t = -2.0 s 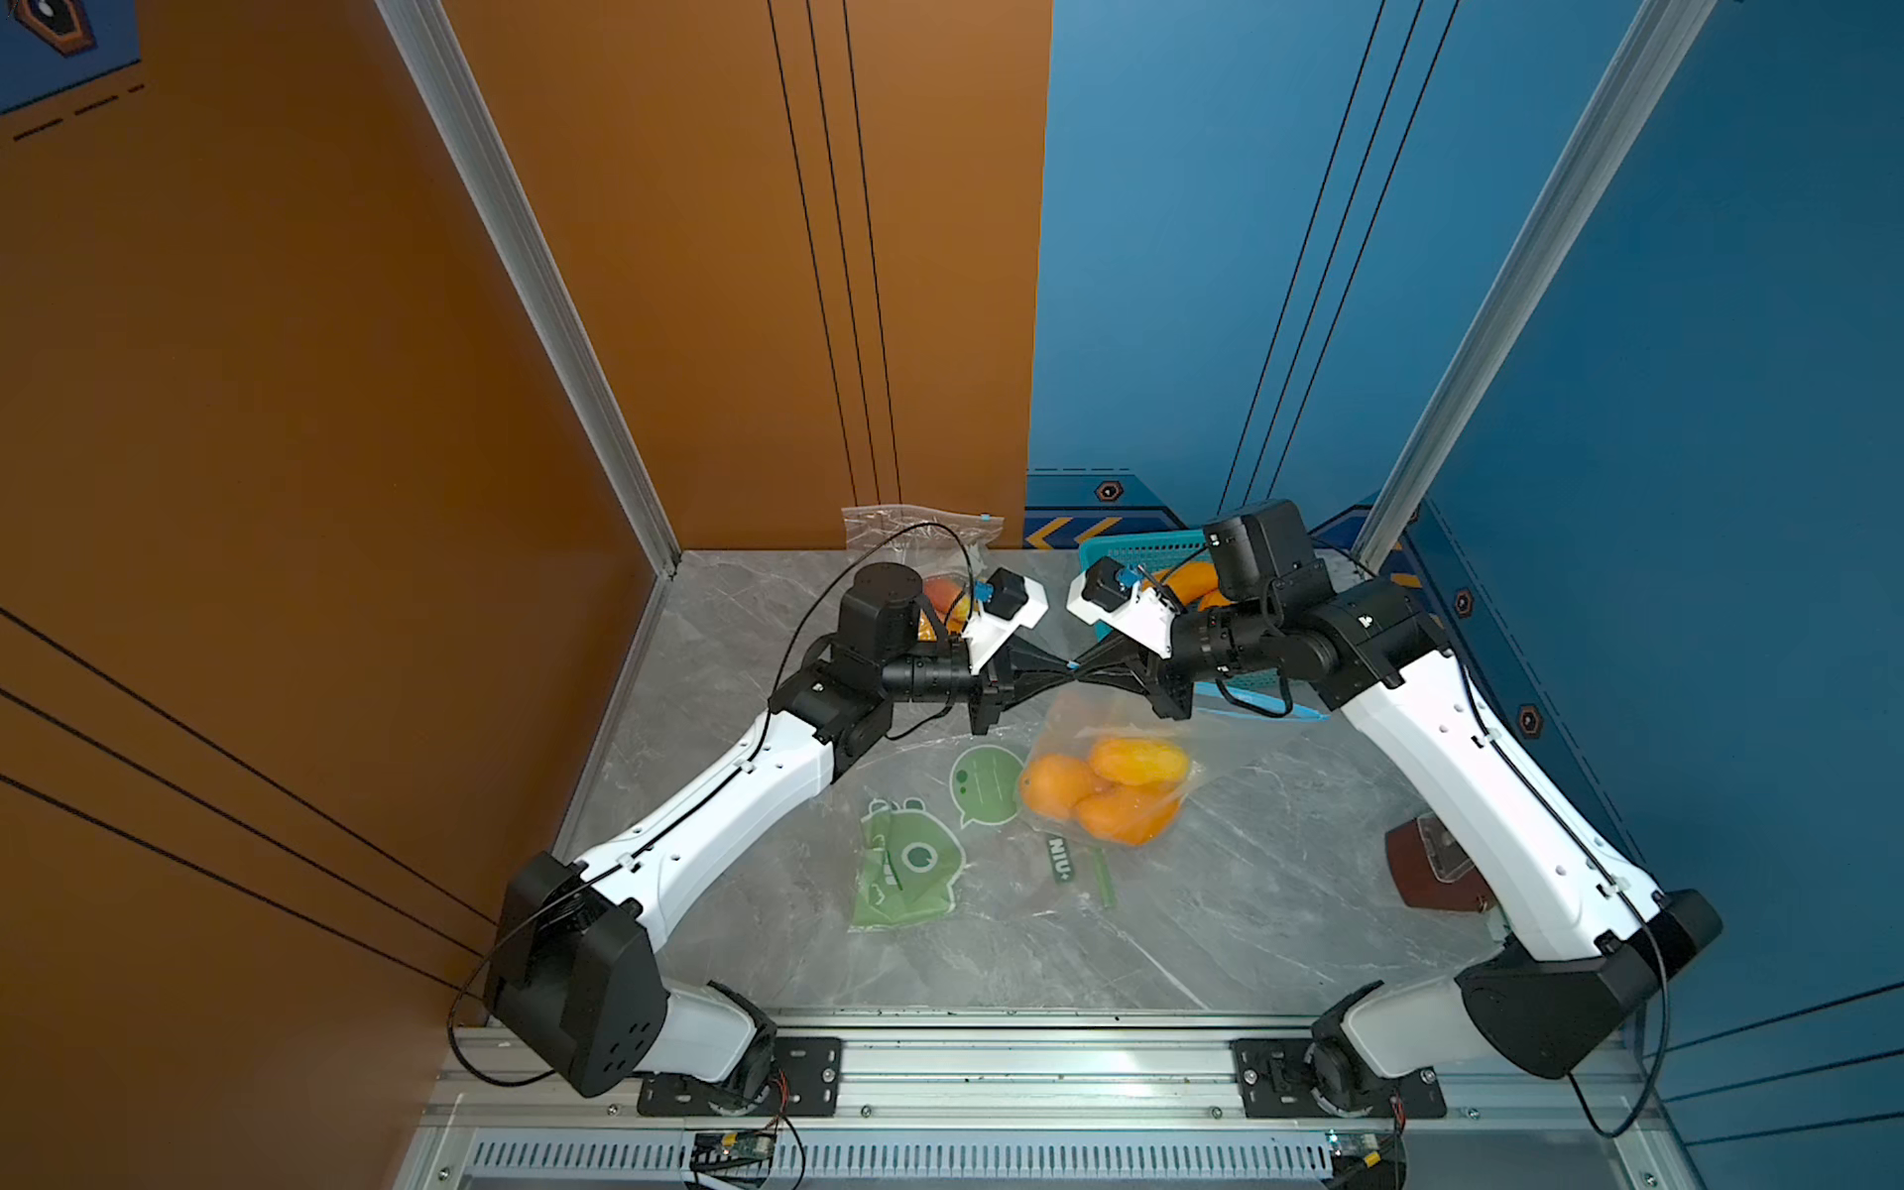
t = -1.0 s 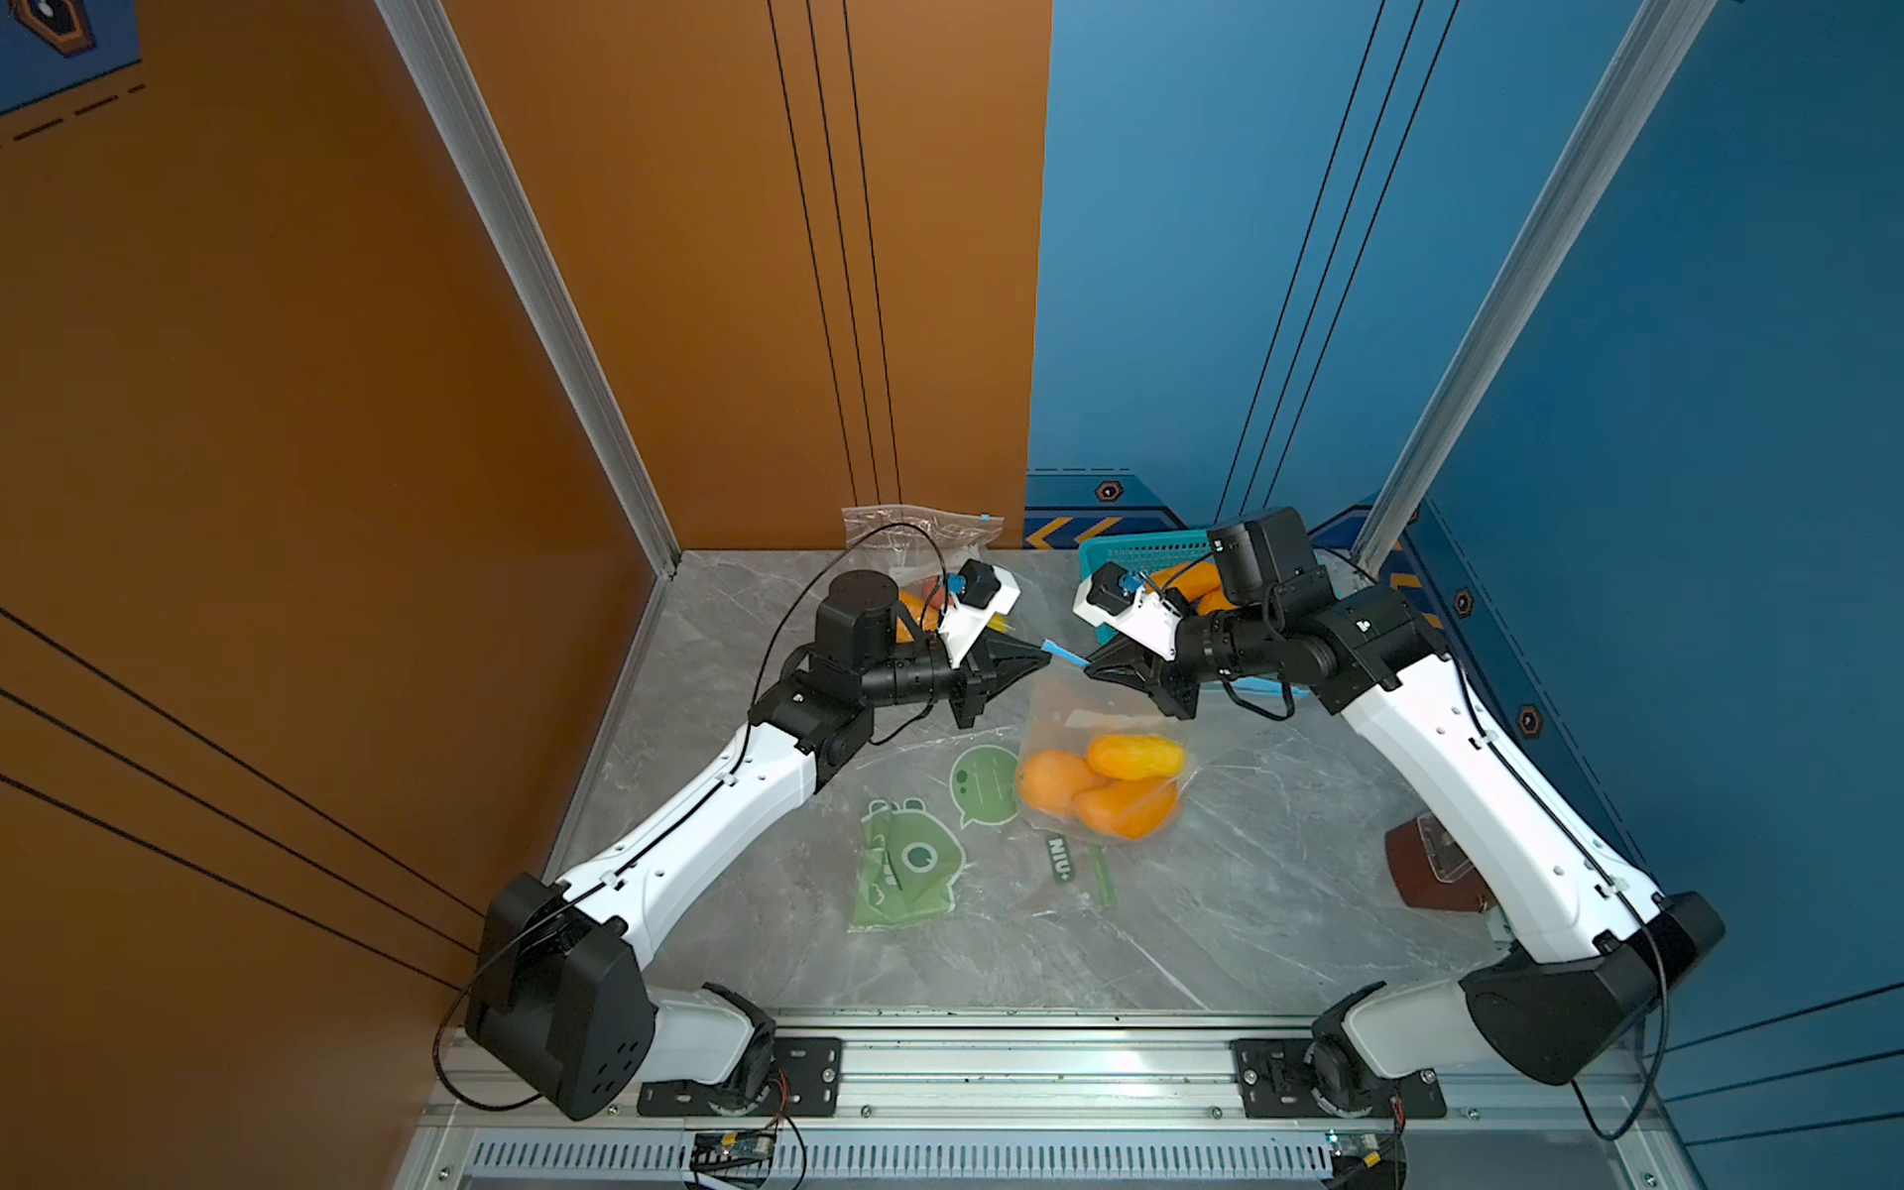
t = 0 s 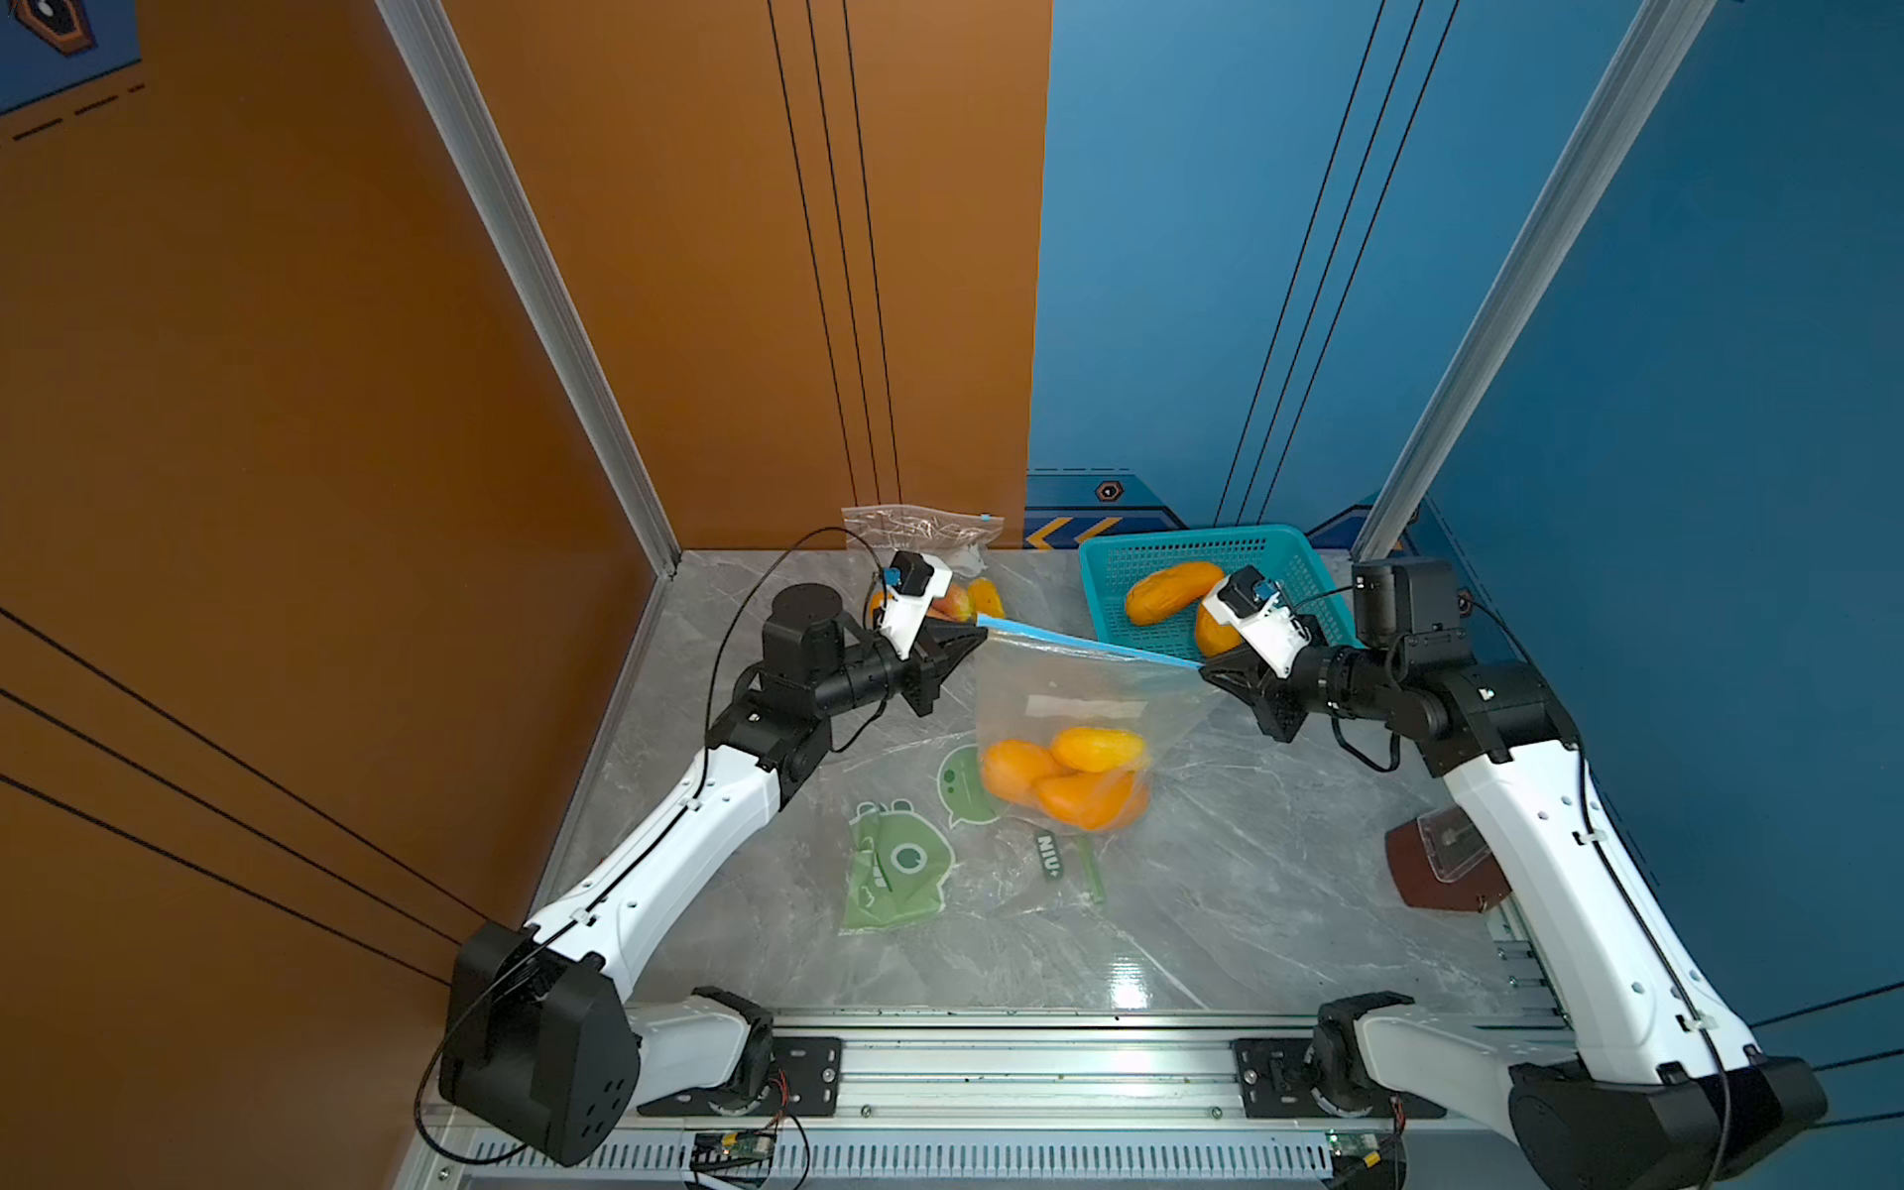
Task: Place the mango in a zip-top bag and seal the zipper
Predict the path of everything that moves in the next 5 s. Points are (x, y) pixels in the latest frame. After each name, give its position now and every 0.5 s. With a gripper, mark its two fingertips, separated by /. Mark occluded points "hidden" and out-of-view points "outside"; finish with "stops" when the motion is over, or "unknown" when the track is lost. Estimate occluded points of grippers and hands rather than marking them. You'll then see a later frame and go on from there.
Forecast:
clear blue-zip bag of mangoes: (1074, 732) (1032, 703) (991, 674) (949, 646) (931, 619) (934, 610) (938, 624) stops
robot's left gripper: (982, 631)/(983, 632) (977, 627)/(977, 627) (922, 584)/(923, 584) (845, 562)/(846, 563) (824, 545)/(825, 545) (786, 526)/(850, 524) (772, 581)/(840, 579) (826, 645)/(893, 646) (858, 749)/(909, 741) (907, 832)/(932, 827) (875, 849)/(897, 841)
robot's right gripper: (1205, 672)/(1209, 666) (1212, 666)/(1217, 661) (1160, 629)/(1165, 623) (1066, 567)/(1071, 564) (1012, 528)/(1024, 523) (1013, 523)/(1060, 510) (1048, 537)/(1099, 527) (1054, 633)/(1105, 623) (1111, 757)/(1151, 758) (1125, 812)/(1149, 814) (1089, 821)/(1109, 823)

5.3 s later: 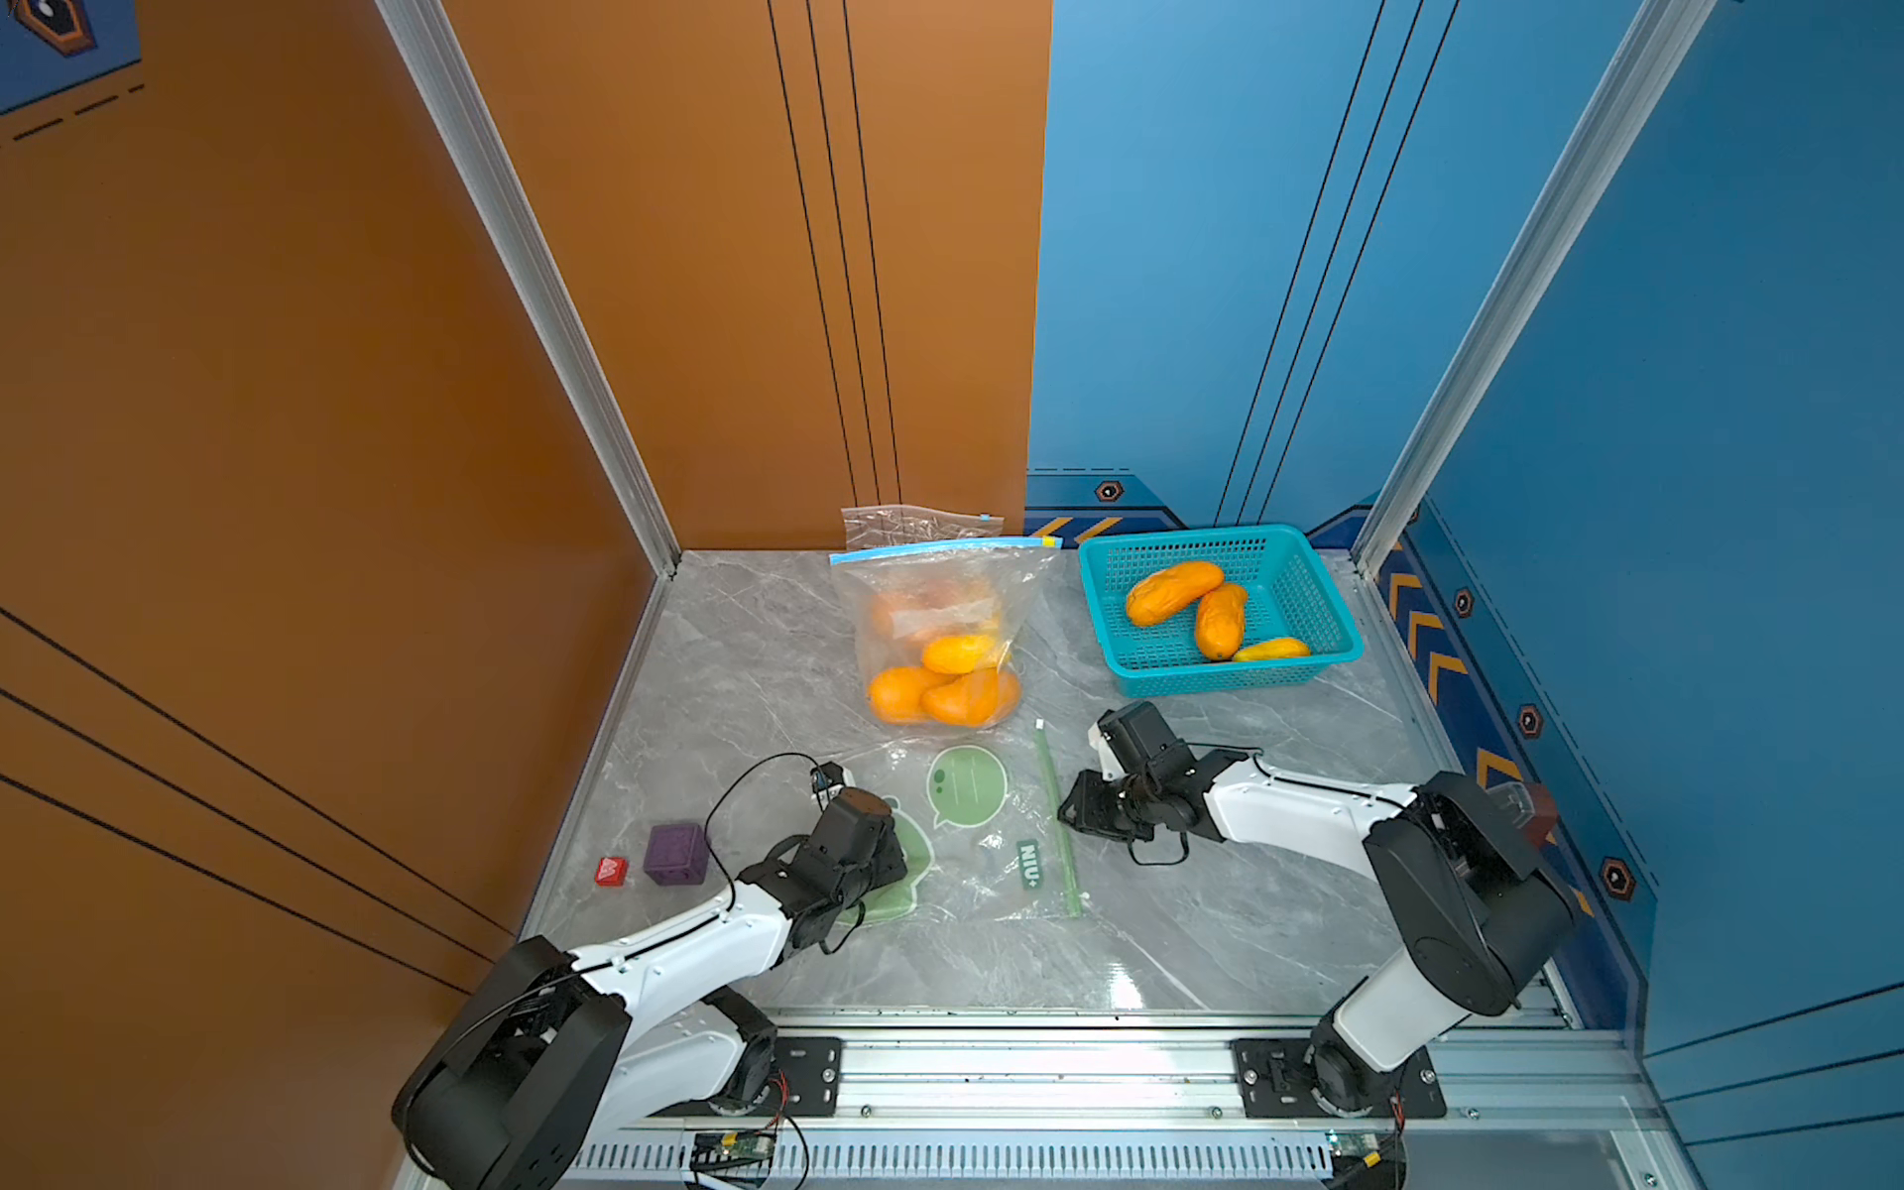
robot's left gripper: (872, 848)/(894, 839) (869, 849)/(891, 841) (871, 847)/(893, 838) (869, 848)/(893, 838) (888, 824)/(926, 806) (963, 763)/(1020, 746) (994, 769)/(1058, 766) (1005, 789)/(1047, 789) (1026, 789)/(1027, 789) (1020, 777)/(1021, 777) (1020, 770)/(1021, 770)
robot's right gripper: (1059, 816)/(1079, 821) (1038, 814)/(1053, 818) (1025, 805)/(1036, 809) (1032, 820)/(1039, 822) (1033, 806)/(1034, 806) (1030, 800)/(1031, 800) (1029, 800)/(1031, 799) (1027, 813)/(1028, 813) (1010, 815)/(1017, 810) (1060, 764)/(1098, 756) (1029, 778)/(1076, 772)

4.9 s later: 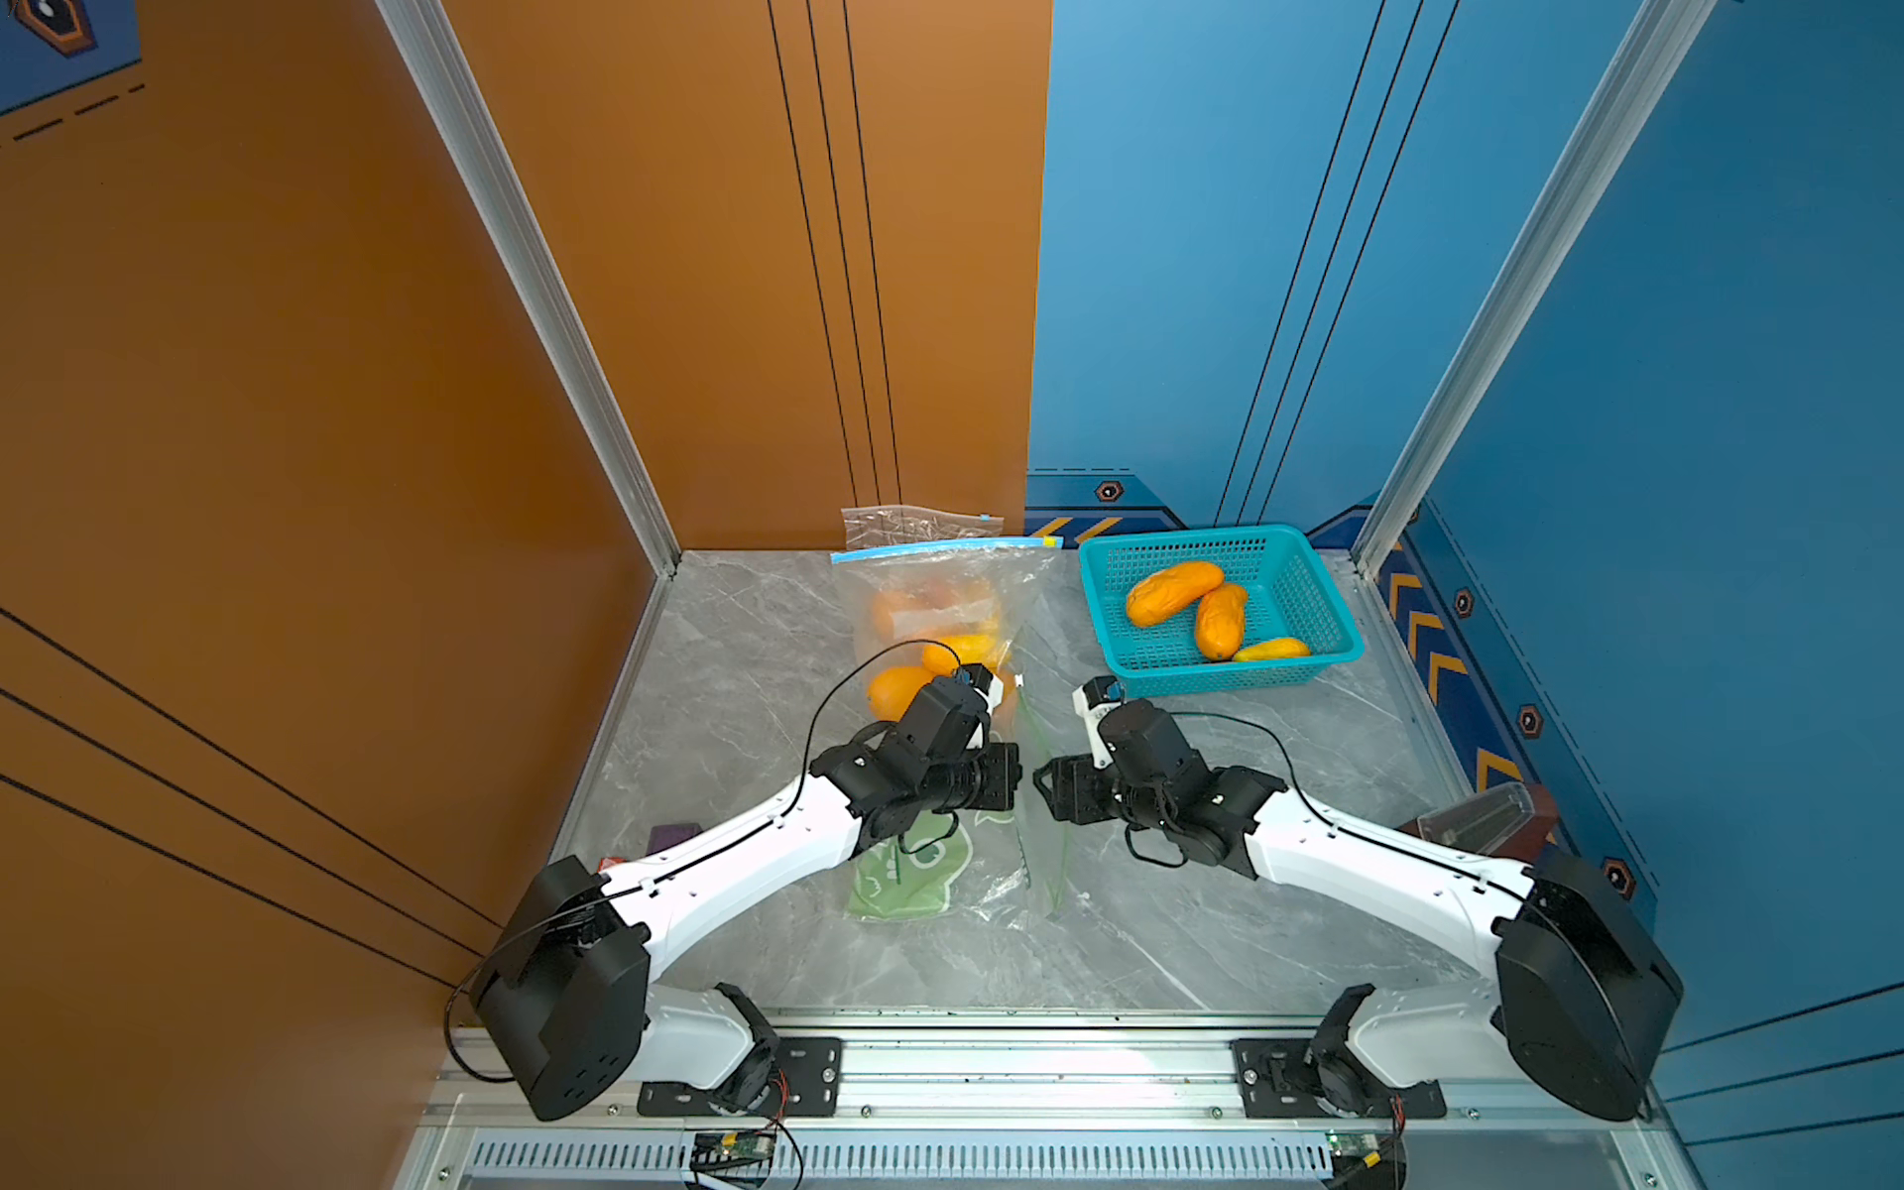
teal plastic basket: (1217, 607) (1217, 607) (1217, 607) (1217, 607) (1217, 607) (1206, 603) (1190, 617) (1189, 653) (1193, 671) stops
orange mango: (1220, 622) (1220, 622) (1220, 622) (1220, 622) (1220, 622) hidden (1208, 637) (1217, 662) (1212, 684) stops
long orange mango: (1172, 592) (1172, 592) (1172, 592) (1172, 592) hidden hidden hidden (1157, 654) hidden (1148, 657) (1148, 657)
small yellow mango: (1270, 649) (1270, 649) (1270, 649) (1270, 649) (1270, 649) hidden (1235, 654) hidden (1252, 714) stops
robot's left gripper: (1020, 773)/(1021, 773) (1008, 748)/(1009, 748) (985, 713)/(986, 713) stops
robot's right gripper: (1036, 778)/(1082, 772) (1046, 780)/(1095, 776) (1067, 742)/(1119, 736) (1074, 719)/(1131, 711) (1118, 633)/(1159, 635) (1084, 655)/(1107, 653) (1065, 680)/(1077, 677) (1072, 719)/(1085, 718) (1057, 703)/(1098, 703) (1171, 648)/(1235, 667) (1180, 675)/(1239, 698)

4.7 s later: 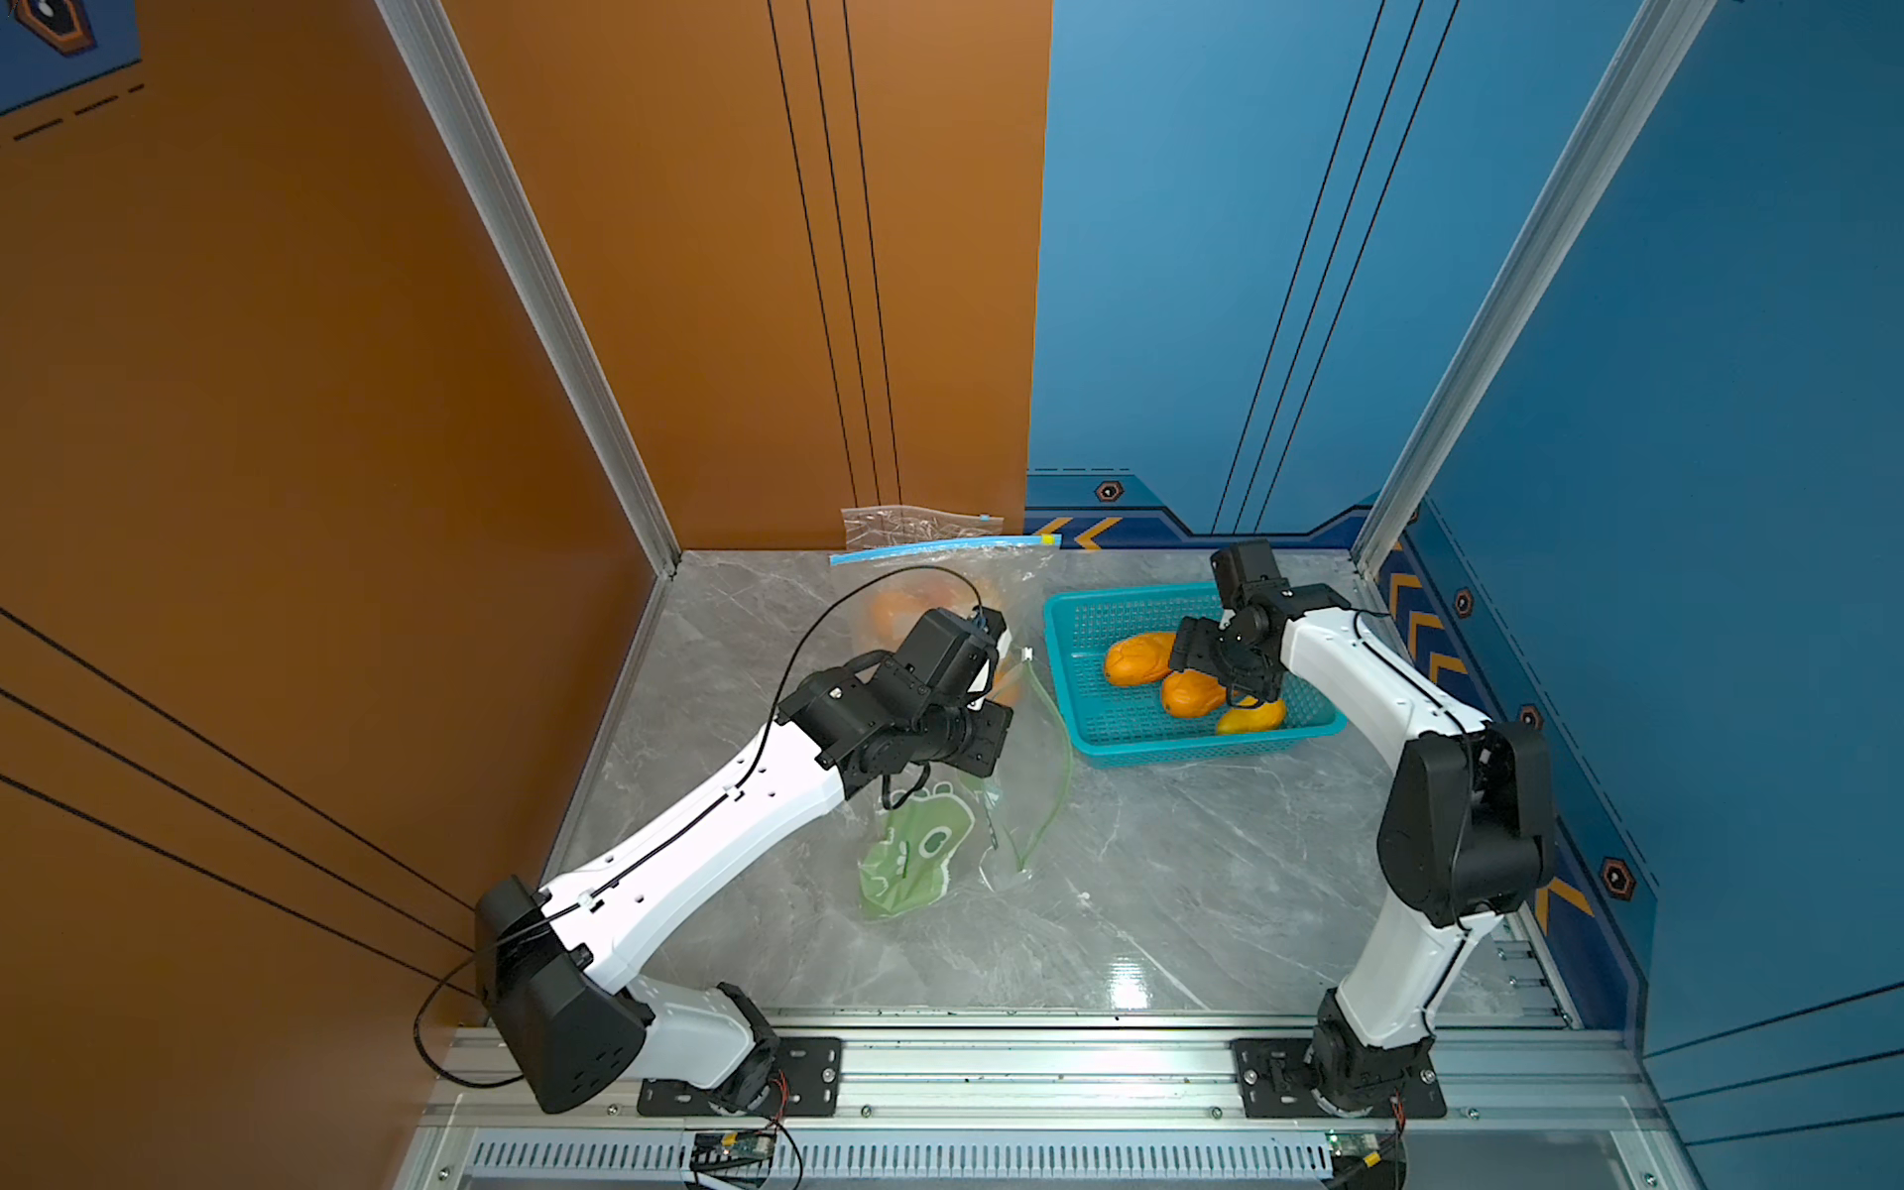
orange mango: (1205, 687) (1199, 684) (1199, 684) (1174, 641) (1092, 649) (1039, 682) (1030, 722) (978, 776) (946, 800) stops
robot's left gripper: (990, 727)/(991, 727) (991, 725)/(992, 726) (991, 727)/(992, 728) (994, 724)/(995, 725) (1000, 722)/(1001, 722) (999, 706)/(1000, 706) (1000, 697)/(1001, 697) stops
robot's right gripper: (1178, 661)/(1241, 683) (1175, 667)/(1232, 691) (1180, 674)/(1218, 691) (1191, 617)/(1230, 635) (1057, 656)/(1095, 648) (1006, 703)/(1044, 687) (1002, 713)/(1059, 687) (1044, 693)/(1107, 670) (1155, 633)/(1220, 647) (1121, 639)/(1185, 666) (1118, 632)/(1178, 662)

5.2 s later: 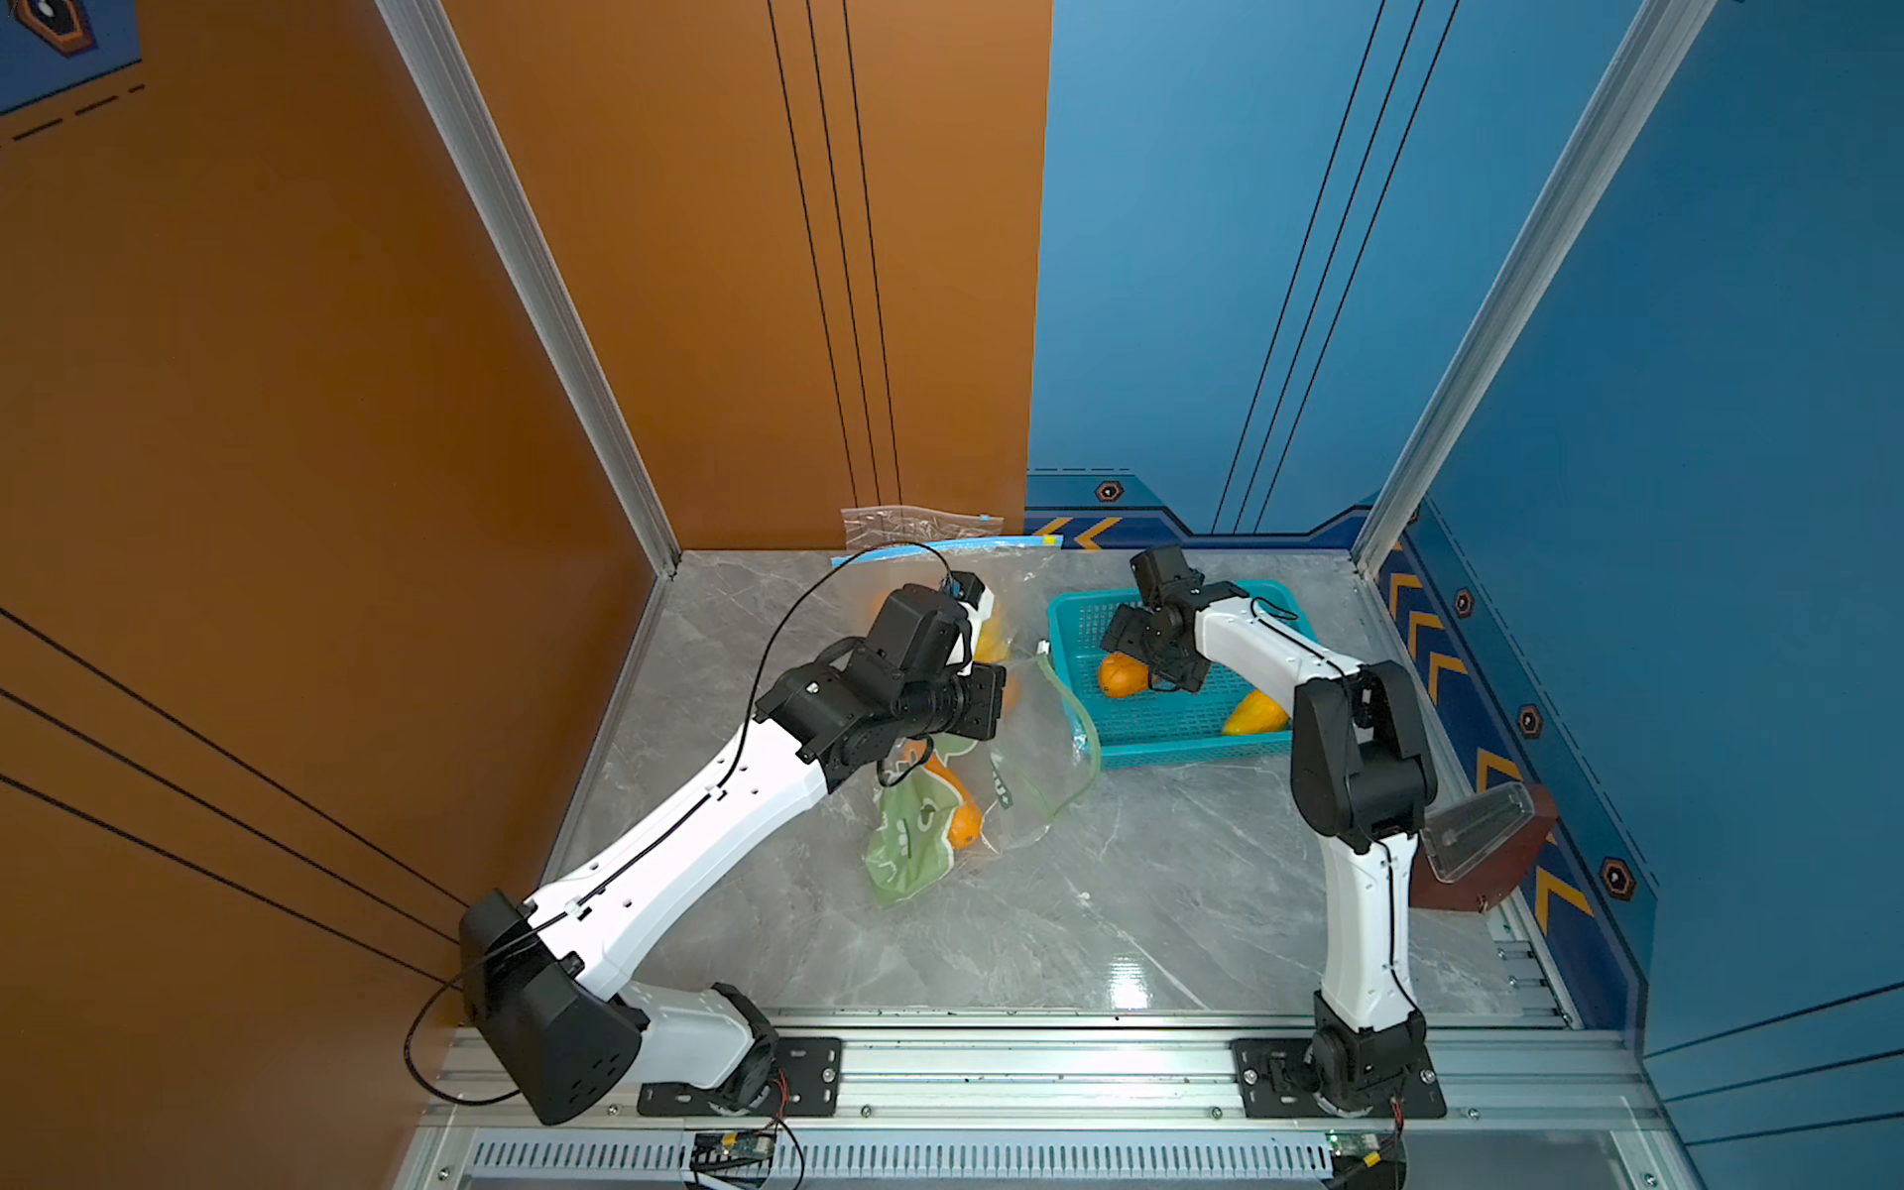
long orange mango: (1136, 666) (1143, 675) (1155, 669) (1168, 625) (1126, 612) (1086, 626) (1053, 651) (1046, 688) (985, 780) stops
robot's right gripper: (1117, 643)/(1176, 673) (1121, 655)/(1178, 682) (1135, 675)/(1176, 694) (1140, 614)/(1183, 635) (1092, 616)/(1140, 617) (1032, 649)/(1078, 632) (1016, 674)/(1061, 655) (1017, 681)/(1073, 657) (1035, 677)/(1096, 654) (1222, 623)/(1296, 641) (1240, 665)/(1299, 681)

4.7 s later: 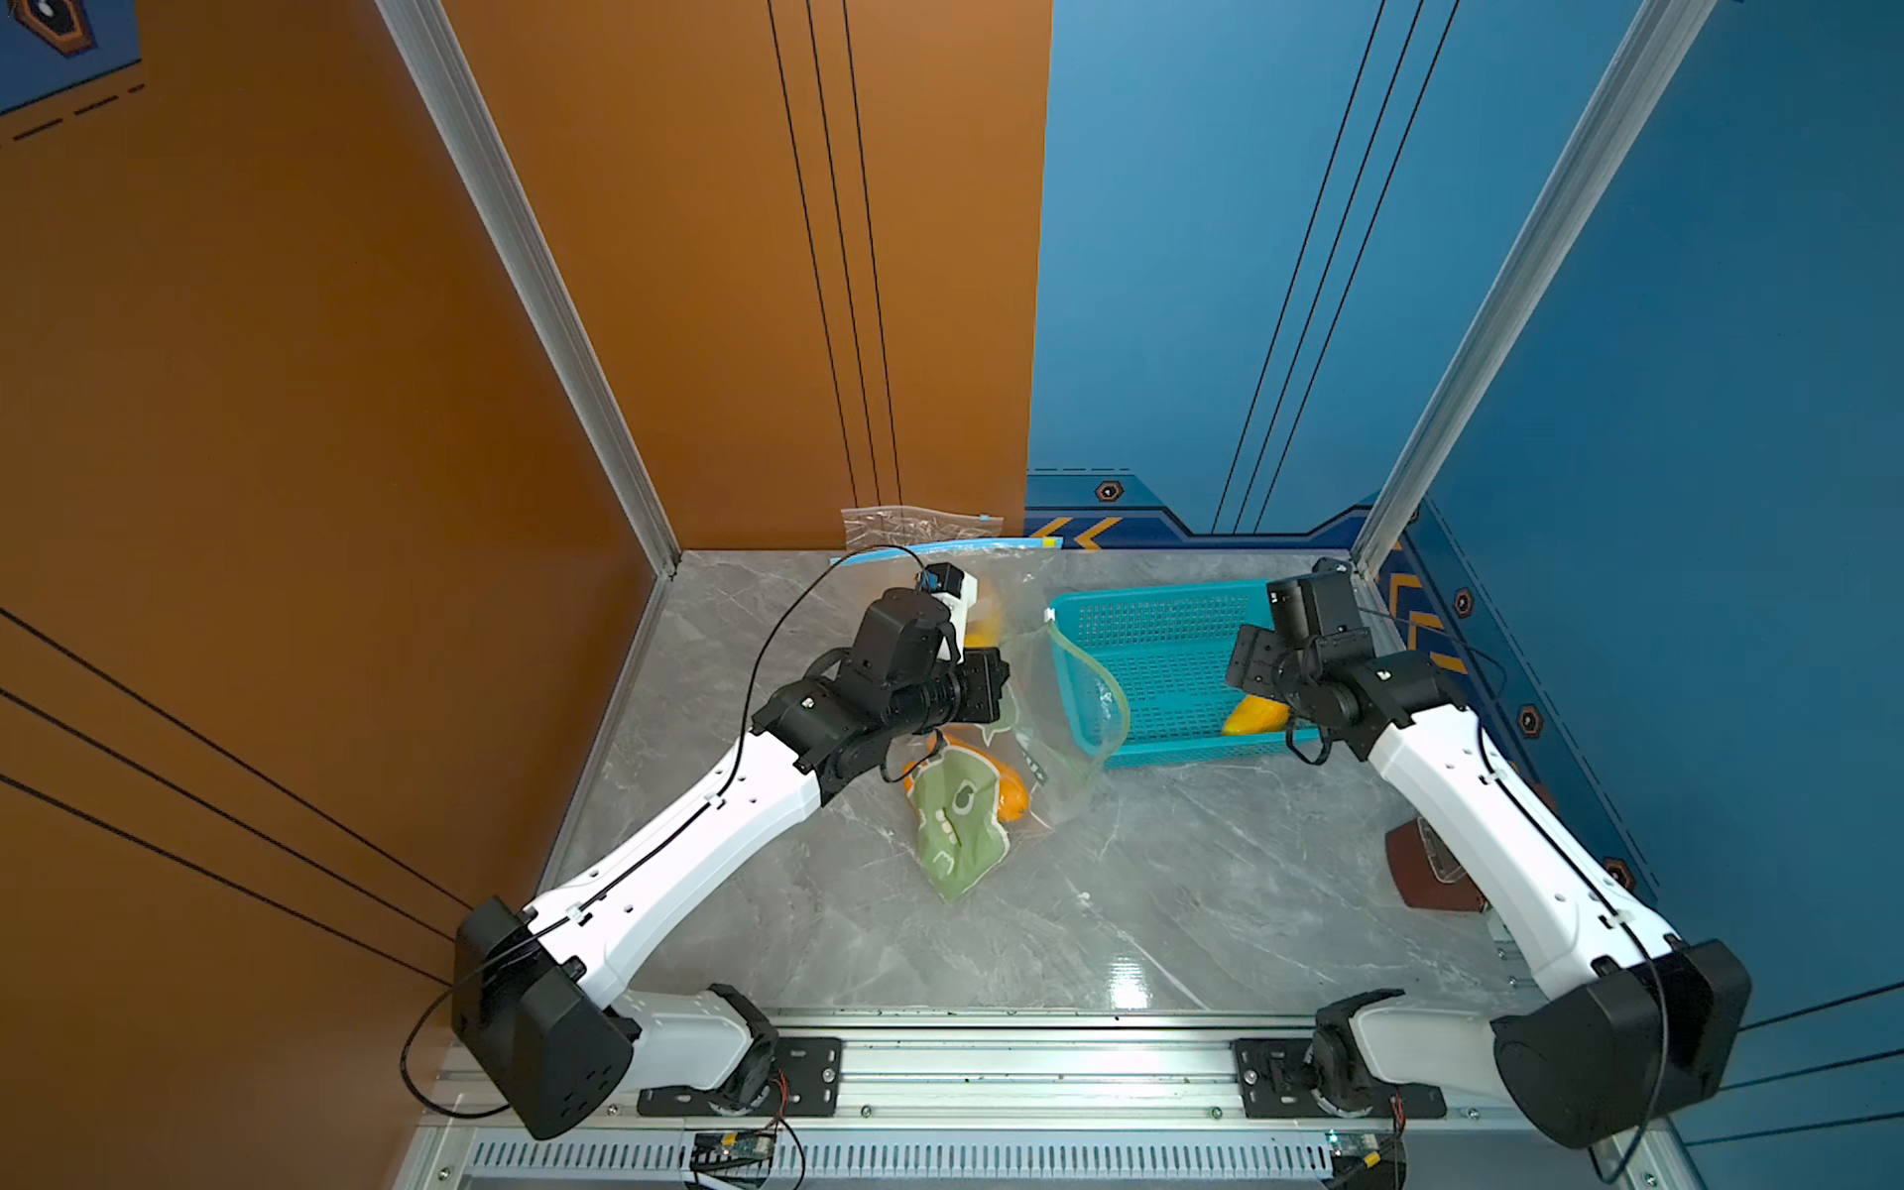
small yellow mango: (1258, 711) (1258, 711) (1258, 711) (1250, 709) (1241, 705) (1211, 604) (1149, 656) (1086, 707) (1044, 760) stops
robot's right gripper: (1246, 653)/(1320, 673) (1242, 674)/(1296, 687) (1243, 705)/(1295, 716) (1228, 714)/(1280, 726) (1219, 705)/(1255, 715) (1189, 603)/(1226, 614) (1078, 668)/(1115, 659) (1037, 717)/(1074, 702) (1033, 721)/(1083, 700) (1081, 722)/(1141, 702) (1056, 804)/(1126, 774)

